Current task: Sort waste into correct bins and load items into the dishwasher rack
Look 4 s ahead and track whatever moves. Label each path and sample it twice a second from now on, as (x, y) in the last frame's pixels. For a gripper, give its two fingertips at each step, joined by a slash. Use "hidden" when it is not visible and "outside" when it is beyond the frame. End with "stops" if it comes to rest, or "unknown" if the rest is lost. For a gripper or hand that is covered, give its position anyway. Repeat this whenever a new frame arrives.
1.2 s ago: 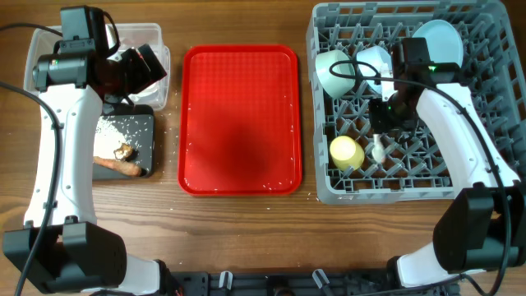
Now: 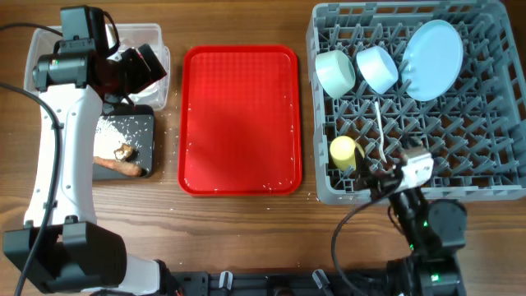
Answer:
robot's left gripper: (125, 92)/(162, 70) (125, 92)/(162, 70) (126, 65)/(166, 48) (123, 143)/(167, 139) (118, 151)/(163, 148) (128, 159)/(170, 155) stops
robot's right gripper: (357, 147)/(402, 134) (354, 159)/(398, 146) stops

